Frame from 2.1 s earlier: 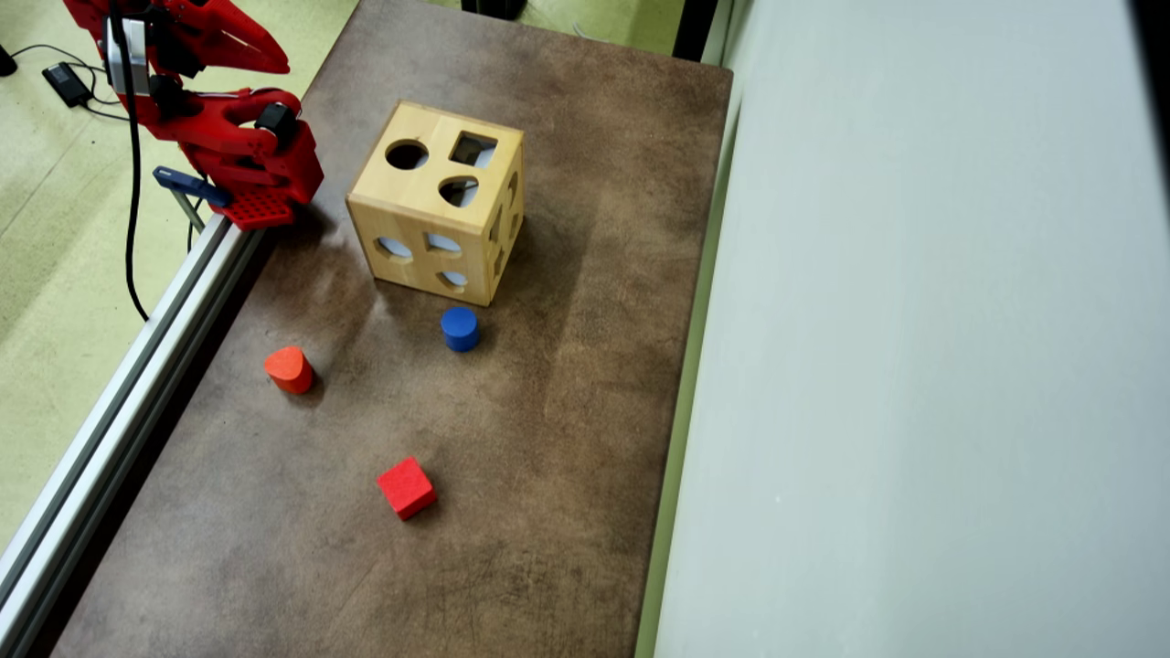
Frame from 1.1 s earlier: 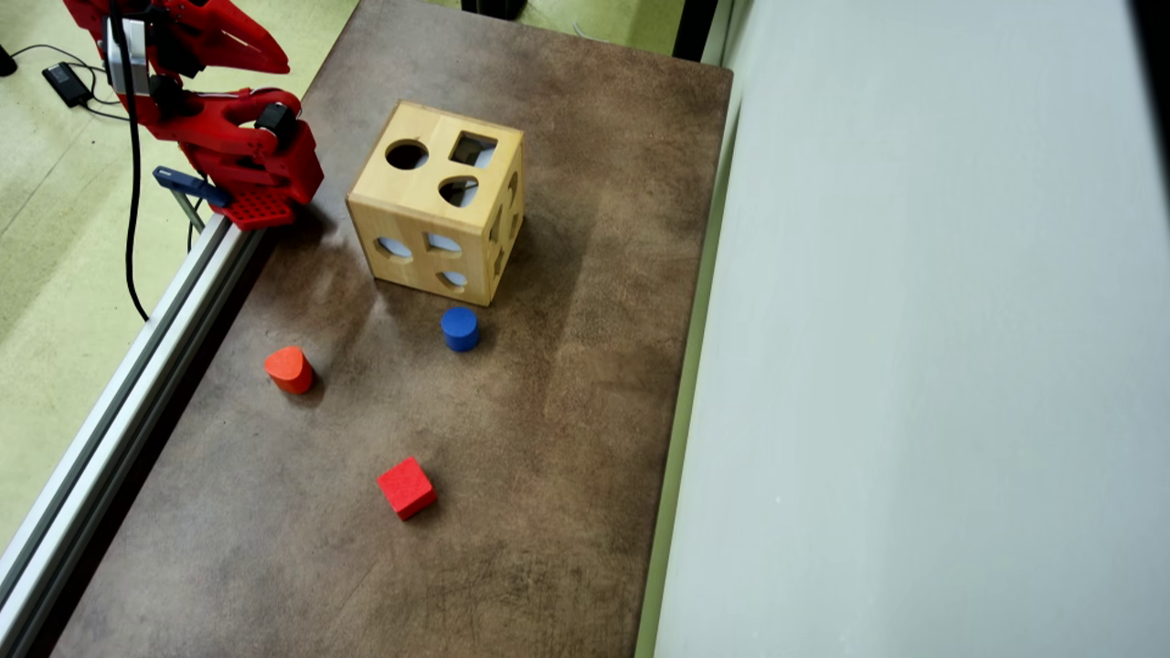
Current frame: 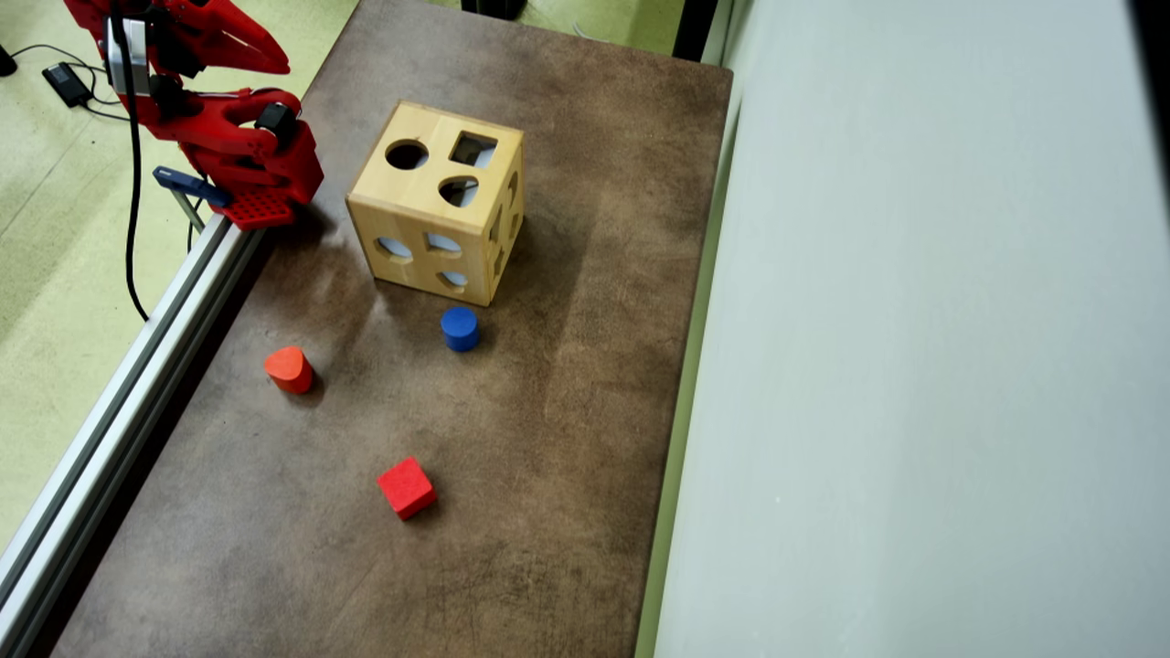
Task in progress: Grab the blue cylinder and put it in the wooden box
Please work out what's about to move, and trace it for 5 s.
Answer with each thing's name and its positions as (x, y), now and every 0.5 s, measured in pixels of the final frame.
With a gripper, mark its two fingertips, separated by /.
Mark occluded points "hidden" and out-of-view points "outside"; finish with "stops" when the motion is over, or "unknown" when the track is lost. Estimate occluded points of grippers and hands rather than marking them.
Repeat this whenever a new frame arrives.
blue cylinder: (461, 329) (461, 329) (461, 329) (461, 329) (461, 329) (461, 329) (461, 329) (461, 329) (461, 329) (462, 329) (443, 360)
gripper: (297, 72)/(298, 71) (340, 118)/(341, 117) (368, 276)/(370, 277) (392, 303)/(394, 305) (417, 291)/(419, 292) (442, 312)/(444, 313) (434, 313)/(444, 316) (422, 307)/(464, 323) (427, 333)/(469, 352) (443, 326)/(485, 341) (446, 328)/(467, 335)

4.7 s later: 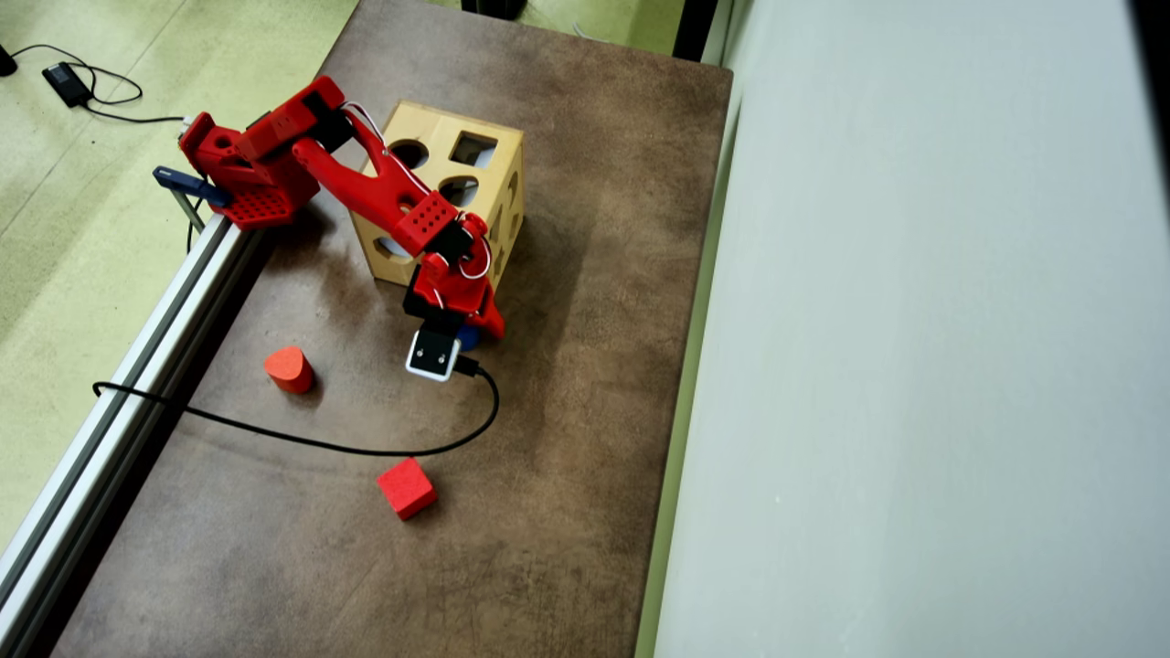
blue cylinder: (463, 329) (430, 380) (358, 465) (263, 563) stops
gripper: (443, 327)/(478, 339) (446, 327)/(467, 335) (465, 310)/(466, 310) (414, 308)/(415, 308) (286, 373)/(287, 373) (264, 448)/(264, 448) (201, 525)/(201, 525) (173, 584)/(174, 584) (234, 580)/(234, 580) (250, 564)/(250, 564) (265, 545)/(266, 545)

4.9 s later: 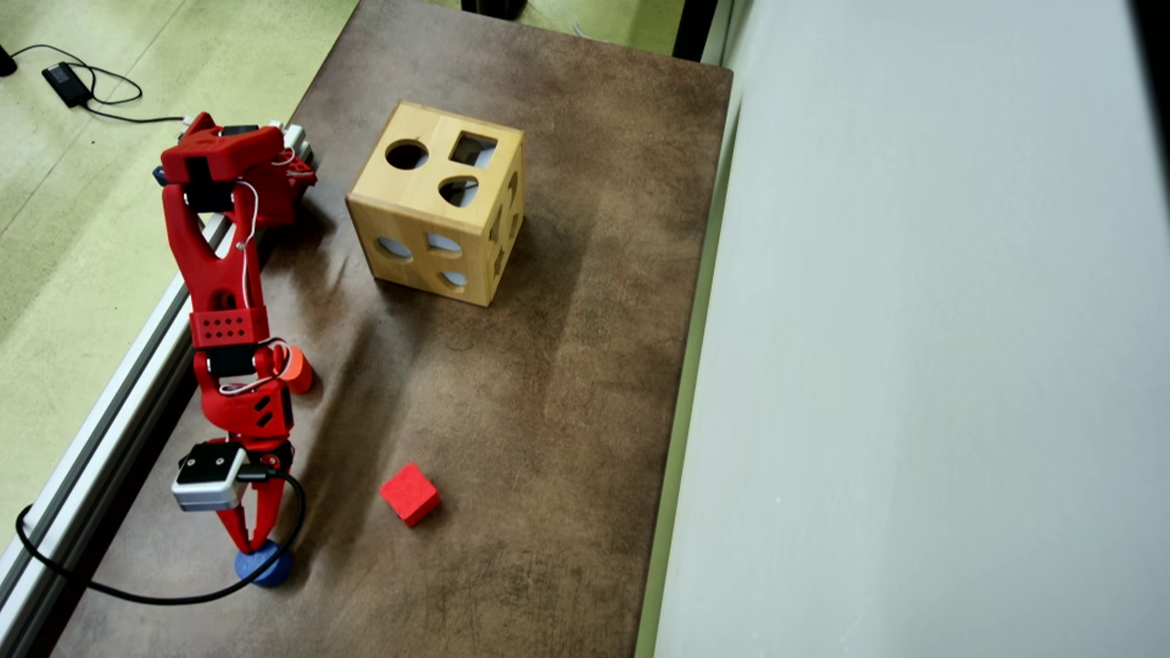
blue cylinder: (263, 563) (269, 550) (265, 574) (265, 574) (265, 574) (265, 574) (265, 574) (263, 574) (258, 575) (253, 575) (225, 583)
gripper: (257, 548)/(257, 548) (288, 513)/(289, 513) (294, 490)/(295, 489) (275, 523)/(276, 523) (255, 531)/(256, 531) (253, 530)/(253, 530) (245, 546)/(279, 545) (239, 570)/(281, 570) (225, 601)/(267, 600) (228, 603)/(259, 603) (225, 605)/(253, 604)

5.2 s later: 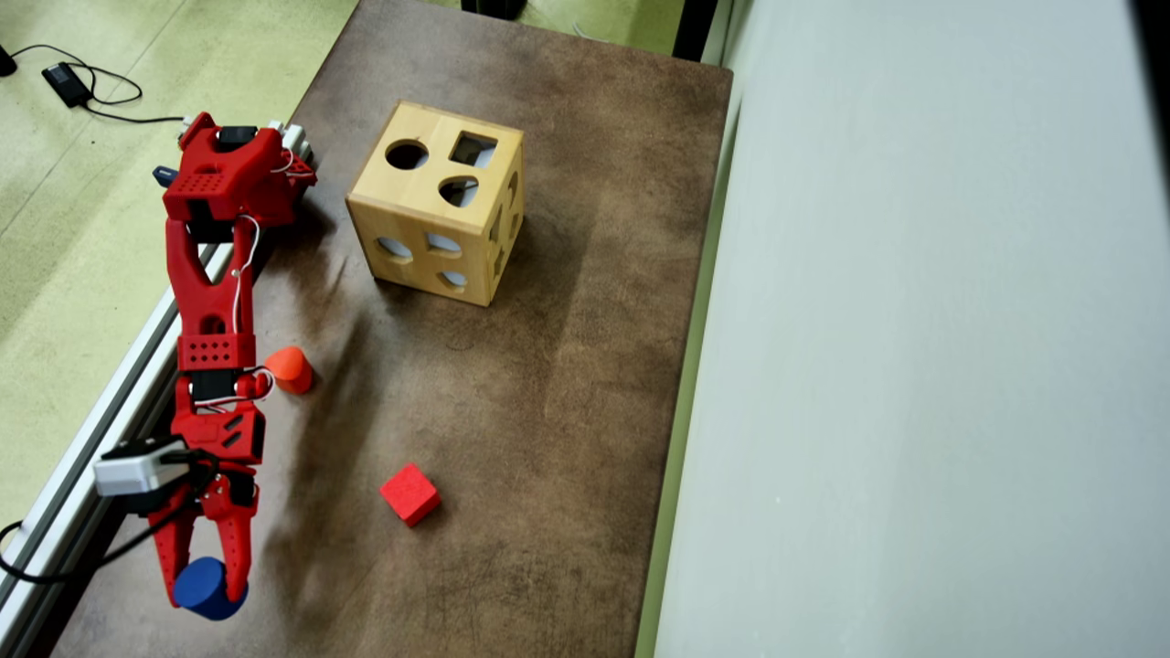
blue cylinder: (208, 589) (241, 486) (340, 289) (408, 134) (432, 137) (423, 148) (415, 154) (422, 157) (419, 156) (415, 155) hidden
gripper: (185, 615)/(212, 613) (200, 506)/(222, 515) (340, 295)/(367, 293) (396, 158)/(422, 142) (434, 153)/(459, 138) (408, 166)/(433, 156) (414, 173)/(437, 161) (414, 174)/(438, 161) (413, 173)/(437, 161) (413, 173)/(446, 156) (409, 149)/(443, 126)

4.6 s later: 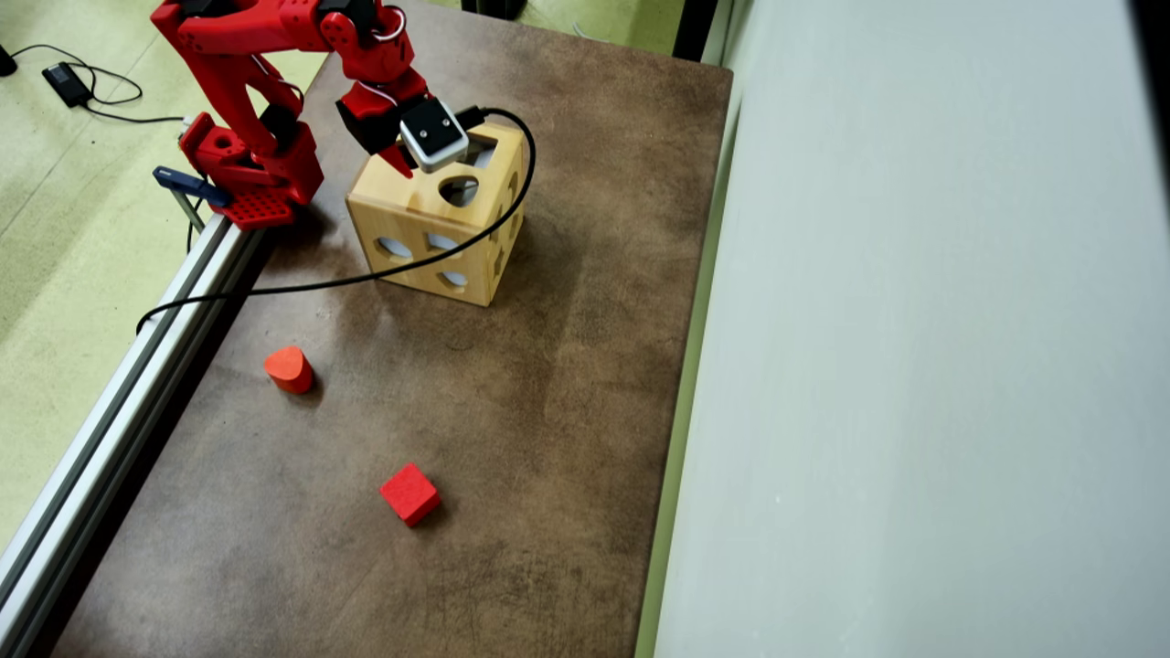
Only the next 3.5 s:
gripper: (413, 173)/(447, 155) (400, 123)/(431, 94) (289, 44)/outside (294, 76)/(311, 35) (297, 74)/(301, 43) (294, 72)/(294, 71) stops

